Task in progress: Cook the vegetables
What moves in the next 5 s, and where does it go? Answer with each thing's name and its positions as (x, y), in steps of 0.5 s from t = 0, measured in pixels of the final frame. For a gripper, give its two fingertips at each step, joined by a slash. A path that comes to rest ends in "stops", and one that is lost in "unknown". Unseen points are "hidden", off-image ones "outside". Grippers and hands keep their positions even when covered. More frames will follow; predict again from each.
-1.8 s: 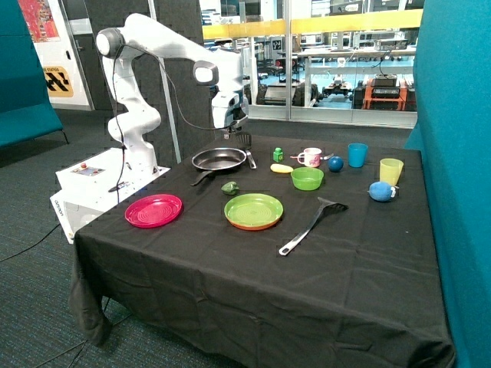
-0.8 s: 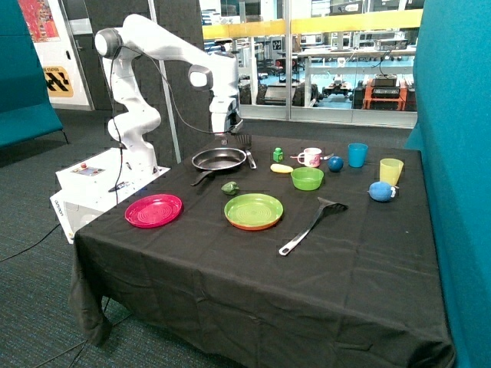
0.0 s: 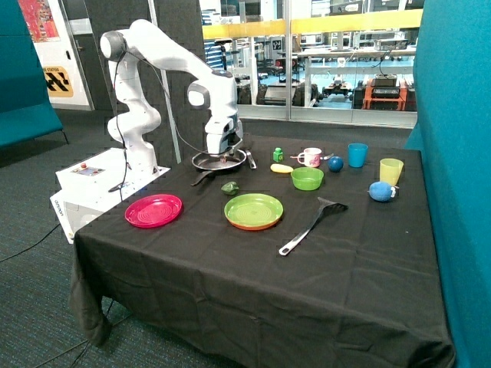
gripper: (225, 162)/(231, 157) (227, 171)/(235, 164) (225, 179)/(233, 171) (223, 184)/(231, 177) (224, 189)/(232, 181) stops

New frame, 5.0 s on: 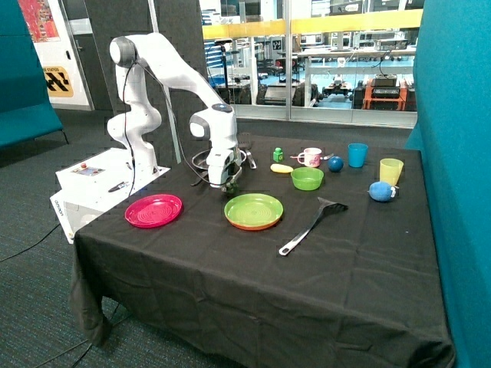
green toy vegetable: (230, 187) (231, 176) (233, 165) (231, 157) (227, 154) (224, 154) (220, 155) (218, 156) (217, 158) stops
gripper: (226, 190)/(230, 184) (227, 182)/(231, 177) (231, 170)/(233, 165) (231, 158)/(232, 154) (226, 154)/(226, 150) (222, 155)/(222, 151) (221, 156)/(221, 153) (218, 159)/(219, 155) stops

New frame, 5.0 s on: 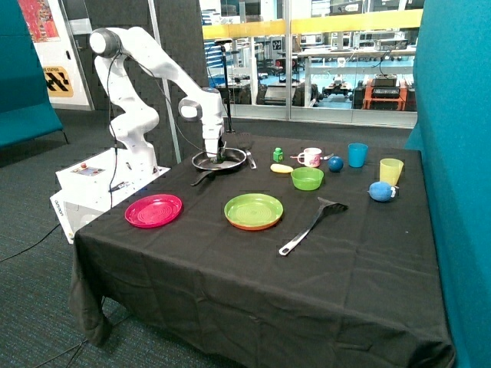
gripper: (216, 162)/(218, 158) (217, 162)/(219, 158) (218, 161)/(220, 156) (225, 154)/(226, 148) (239, 150)/(240, 143) (252, 147)/(254, 142) (259, 150)/(263, 145) (266, 155)/(271, 149) (275, 159)/(280, 152) (279, 164)/(284, 157) (281, 169)/(285, 162)

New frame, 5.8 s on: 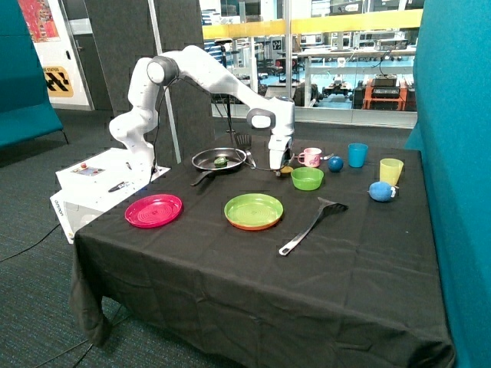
yellow toy corn: (282, 169) (282, 169) (282, 169) (280, 167) (272, 159) (265, 152) (251, 146) (234, 144) (223, 144) (218, 145) (217, 146)
gripper: (280, 175)/(284, 168) (280, 175)/(284, 169) (281, 174)/(283, 171) (280, 174)/(282, 170) (276, 164)/(277, 161) (265, 156)/(267, 153) (251, 151)/(252, 148) (236, 149)/(236, 146) (223, 150)/(223, 147) (219, 150)/(218, 148) (219, 152)/(217, 150)

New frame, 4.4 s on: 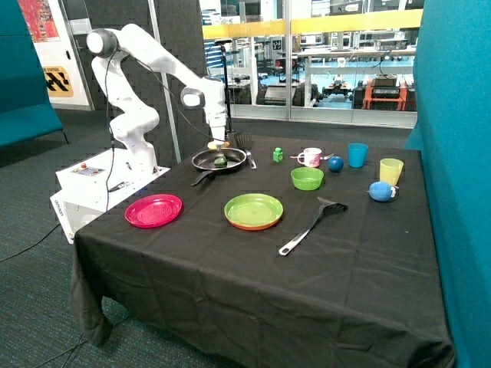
yellow toy corn: (218, 145) (217, 146) (218, 149) (219, 152) (220, 155) (222, 157) stops
gripper: (219, 150)/(219, 148) (219, 151)/(217, 149) (219, 155)/(218, 153) (220, 159)/(219, 157) (222, 161)/(220, 158) (223, 161)/(221, 158) (223, 162)/(221, 157) (225, 157)/(222, 151) (228, 148)/(226, 144) (232, 143)/(232, 141) (235, 145)/(236, 143)

